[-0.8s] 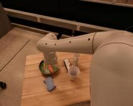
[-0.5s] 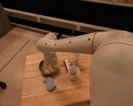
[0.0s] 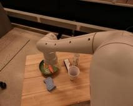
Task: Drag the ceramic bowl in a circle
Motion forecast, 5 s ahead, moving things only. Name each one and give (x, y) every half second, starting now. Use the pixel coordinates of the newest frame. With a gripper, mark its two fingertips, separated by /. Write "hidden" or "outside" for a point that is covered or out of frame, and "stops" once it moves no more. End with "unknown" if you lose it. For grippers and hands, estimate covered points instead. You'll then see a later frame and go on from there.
green ceramic bowl: (49, 66) (49, 66) (49, 66) (49, 66) (49, 66) (49, 66) (49, 66) (49, 66) (49, 66) (50, 66) (56, 66)
orange carrot: (51, 68) (51, 68) (51, 68) (51, 68) (51, 68) (51, 68) (51, 68) (51, 68) (51, 68) (51, 67) (57, 68)
robot's right gripper: (46, 70)/(59, 69) (46, 70)/(59, 69) (46, 70)/(59, 69) (46, 70)/(59, 69) (49, 62)/(61, 60) (52, 60)/(63, 58) (56, 61)/(67, 60) (55, 62)/(65, 60) (55, 64)/(64, 62) (58, 63)/(59, 63) (62, 63)/(63, 63)

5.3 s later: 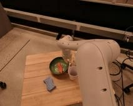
green ceramic bowl: (59, 66) (58, 64) (53, 64) (50, 66) (55, 69) (58, 67) (54, 64) (49, 65) (51, 68) stops
orange carrot: (60, 68) (59, 66) (54, 65) (50, 68) (53, 73) (55, 70) (52, 68) (47, 69) (49, 71) stops
blue sponge: (50, 84) (50, 84) (50, 84) (50, 85) (50, 87) stops
robot's right gripper: (67, 63)/(68, 63) (66, 61)/(67, 61) (61, 59)/(61, 59) (55, 63)/(56, 63) (63, 67)/(63, 67) (67, 63)/(68, 63) (61, 61)/(62, 60) (57, 62)/(57, 62) (58, 66)/(61, 65) (56, 65)/(63, 63) (53, 64)/(65, 61)

